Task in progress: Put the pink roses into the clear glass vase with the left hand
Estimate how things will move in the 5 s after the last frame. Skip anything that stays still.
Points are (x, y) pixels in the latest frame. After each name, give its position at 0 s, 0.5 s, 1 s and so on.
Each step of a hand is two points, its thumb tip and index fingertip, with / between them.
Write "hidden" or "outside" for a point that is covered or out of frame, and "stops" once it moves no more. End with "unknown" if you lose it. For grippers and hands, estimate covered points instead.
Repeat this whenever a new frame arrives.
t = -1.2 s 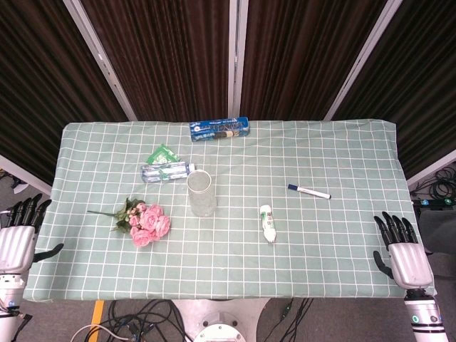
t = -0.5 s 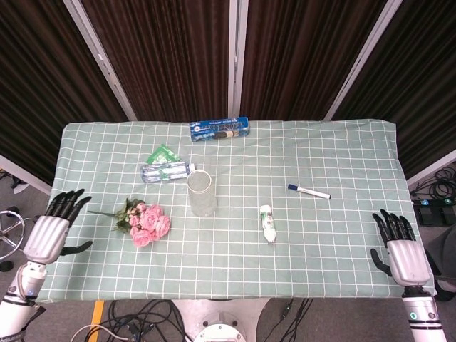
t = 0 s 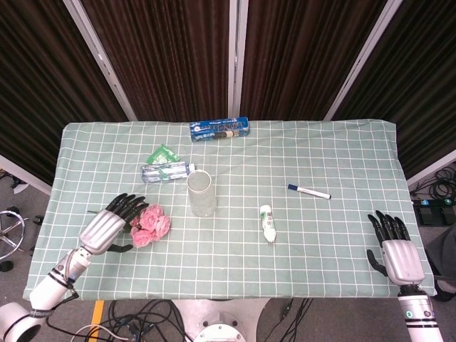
pink rose bouquet: (141, 222) (141, 222) (140, 220) (140, 219) (138, 219) (129, 212) (109, 194) (91, 164) (97, 141) (119, 133) (146, 145)
left robot hand: (133, 247)/(148, 204) (143, 245)/(159, 204) (145, 247)/(163, 207) (148, 247)/(167, 208) (150, 240)/(168, 206) (142, 228)/(157, 195) (118, 207)/(127, 168) (100, 177)/(102, 129) (106, 145)/(98, 95) (125, 121)/(110, 76) (154, 130)/(145, 95)
right robot hand: (368, 250)/(369, 215) (370, 250)/(370, 214) (368, 250)/(369, 215) (370, 250)/(371, 215) (371, 250)/(372, 215) (372, 250)/(374, 214) (374, 248)/(377, 212) (378, 247)/(382, 210) (382, 247)/(386, 211) (384, 247)/(389, 211) (385, 248)/(390, 213)

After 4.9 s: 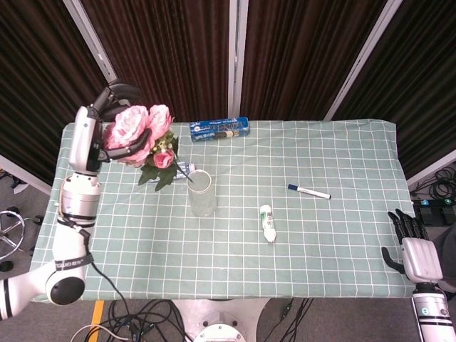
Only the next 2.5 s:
pink rose bouquet: (142, 145) (158, 153) (169, 164) (180, 169) (188, 169) (187, 167)
left robot hand: (150, 130)/(140, 93) (166, 140)/(159, 108) (176, 155)/(171, 122) (185, 167)/(181, 130) (184, 173)/(174, 122) (177, 172)/(157, 108)

